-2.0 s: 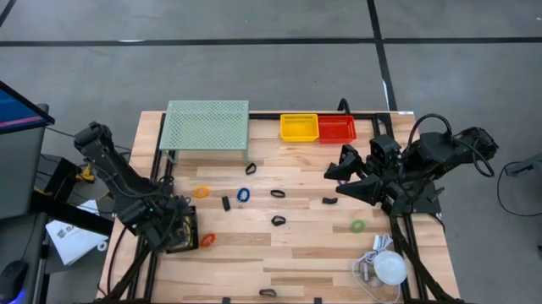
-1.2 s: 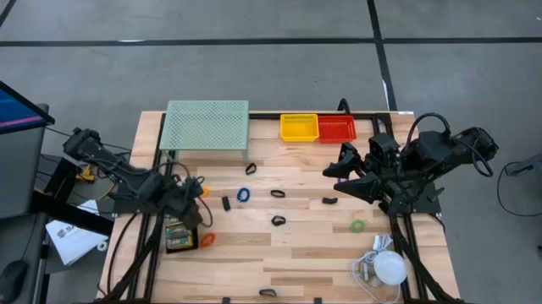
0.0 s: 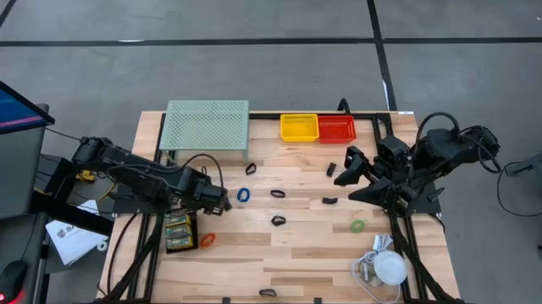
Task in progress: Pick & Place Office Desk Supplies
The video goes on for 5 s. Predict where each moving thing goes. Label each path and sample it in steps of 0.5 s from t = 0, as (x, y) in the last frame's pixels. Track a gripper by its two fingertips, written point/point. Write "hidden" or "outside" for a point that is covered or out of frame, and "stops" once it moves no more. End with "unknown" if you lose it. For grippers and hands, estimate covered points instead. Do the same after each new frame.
robot's left gripper: (198, 209)/(208, 211) (199, 211)/(208, 211) (196, 210)/(206, 210) (193, 212)/(204, 212) (198, 214)/(209, 214) (198, 213)/(209, 213) (196, 209)/(206, 210) (208, 199)/(217, 199) (218, 178)/(226, 180) (205, 184)/(213, 187) (203, 189)/(211, 192)
robot's right gripper: (351, 196)/(337, 183) (366, 202)/(348, 189) (381, 206)/(361, 194) (397, 200)/(376, 187) (397, 201)/(376, 188) (396, 201)/(375, 189) (393, 201)/(372, 189) (388, 202)/(367, 189) (384, 193)/(365, 180) (376, 183)/(359, 171) (375, 181)/(358, 169)

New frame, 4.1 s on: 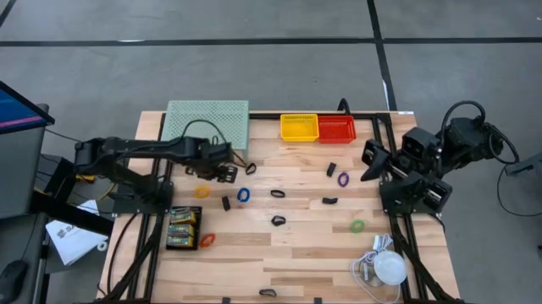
yellow hair tie: (201, 193) (201, 193) (201, 193) (202, 194) (203, 196) (218, 195) (240, 195) (269, 189) (284, 173) (289, 165) (288, 167)
robot's left gripper: (215, 178)/(223, 180) (204, 185)/(212, 189) (204, 189)/(212, 192) (204, 193)/(212, 196) (208, 196)/(210, 196) (214, 192)/(214, 192) (245, 188)/(245, 188) (265, 182)/(265, 182) (286, 168)/(286, 168) (286, 162)/(286, 162) (287, 163)/(286, 163)
robot's right gripper: (382, 191)/(363, 178) (375, 182)/(358, 169) (372, 182)/(356, 169) (366, 187)/(350, 174) (367, 187)/(351, 174) (364, 191)/(349, 178) (361, 202)/(347, 189) (355, 212)/(346, 196) (318, 205)/(316, 187) (297, 189)/(302, 172) (286, 178)/(292, 161)

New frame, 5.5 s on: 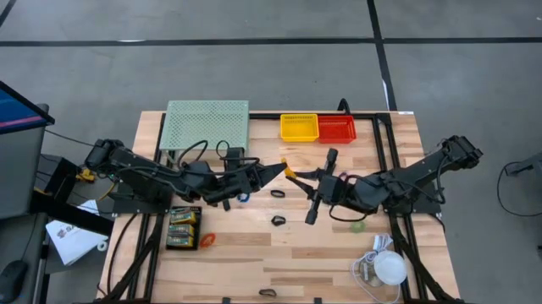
yellow hair tie: (288, 168) (323, 143) (351, 117) (342, 102) hidden hidden hidden hidden hidden (330, 135) (330, 135)
robot's left gripper: (287, 165)/(287, 165) (289, 181)/(289, 183) (284, 208)/(284, 213) (283, 208)/(283, 213) (266, 186)/(265, 193) (254, 164)/(253, 171) (255, 165)/(254, 172) (256, 169)/(255, 176) (251, 209)/(252, 215) (234, 245)/(234, 252) (219, 234)/(221, 243)
robot's right gripper: (288, 176)/(288, 175) (318, 158)/(318, 158) (350, 119)/(350, 119) (329, 104)/(329, 104) (334, 110)/(335, 110) (338, 122)/(338, 122) (337, 127)/(339, 126) (331, 124)/(337, 122) (326, 105)/(332, 104) (333, 110)/(338, 110) (333, 123)/(339, 123)

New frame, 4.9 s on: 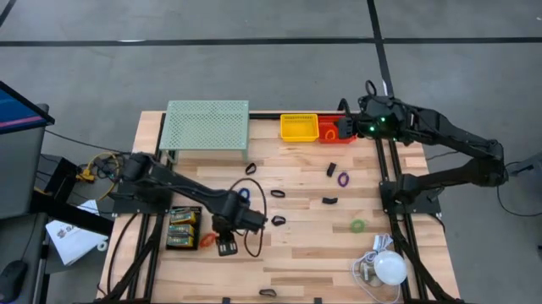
orange hair tie: (207, 241) (207, 241) (207, 241) (208, 242) (207, 242) hidden (282, 213) (288, 192) (290, 187) stops
robot's left gripper: (219, 234)/(221, 242) (212, 236)/(215, 245) (208, 240)/(211, 249) (209, 241)/(212, 248) (211, 243)/(212, 244) (245, 247)/(245, 247) (288, 206)/(288, 206) (287, 188)/(287, 188) stops
robot's right gripper: (333, 122)/(339, 121) (332, 127)/(337, 126) (331, 128)/(337, 127) (331, 129)/(336, 128) (330, 132)/(335, 131) (329, 136)/(334, 135) (318, 147)/(321, 145) (308, 164)/(308, 159) (286, 180)/(284, 171) (298, 195)/(290, 186) (293, 195)/(288, 187)

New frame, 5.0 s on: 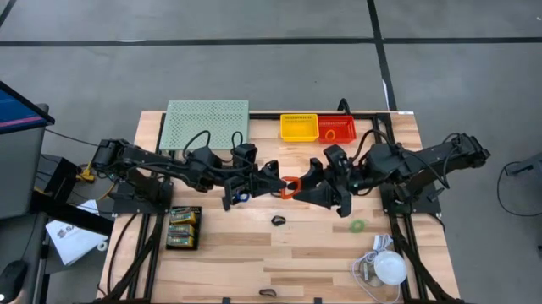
orange hair tie: (290, 187) (298, 181) (320, 160) (344, 138) (342, 127) (336, 126) stops
robot's left gripper: (286, 184)/(286, 184) (286, 187)/(284, 188) (293, 221)/(290, 225) (274, 217)/(271, 223) (260, 167)/(259, 173) (261, 160)/(262, 166) (261, 160)/(261, 166) (261, 160)/(261, 166) (261, 168)/(261, 174) (242, 206)/(243, 212) (240, 216)/(240, 224)
robot's right gripper: (293, 195)/(288, 187) (290, 189)/(290, 189) (319, 158)/(318, 158) (340, 142)/(340, 141) (341, 127)/(342, 127) (337, 122)/(338, 122) (338, 125)/(338, 125) (333, 125)/(338, 124) (323, 103)/(328, 103) (320, 134)/(323, 133) (319, 145)/(321, 143)

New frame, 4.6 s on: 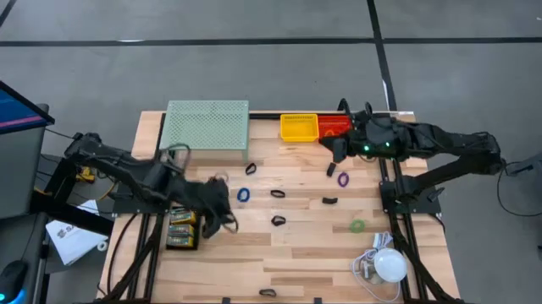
blue hair tie: (243, 195) hidden hidden hidden hidden hidden (281, 211) (283, 202) (284, 202) (286, 205) (296, 194)
robot's left gripper: (233, 216)/(234, 222) (242, 209)/(243, 218) (247, 196)/(249, 204) (246, 199)/(248, 206) (247, 201)/(248, 202) (278, 224)/(278, 224) (278, 205)/(278, 205) (279, 200)/(279, 200) (280, 198)/(280, 198) (280, 198)/(280, 199) (281, 215)/(277, 217)
robot's right gripper: (319, 139)/(322, 138) (320, 145)/(322, 144) (321, 151)/(323, 149) (322, 150)/(324, 149) (323, 155)/(324, 153) (320, 181)/(321, 176) (299, 199)/(299, 193) (291, 200)/(291, 189) (281, 209)/(281, 196) (285, 212)/(284, 208) (295, 206)/(295, 206)

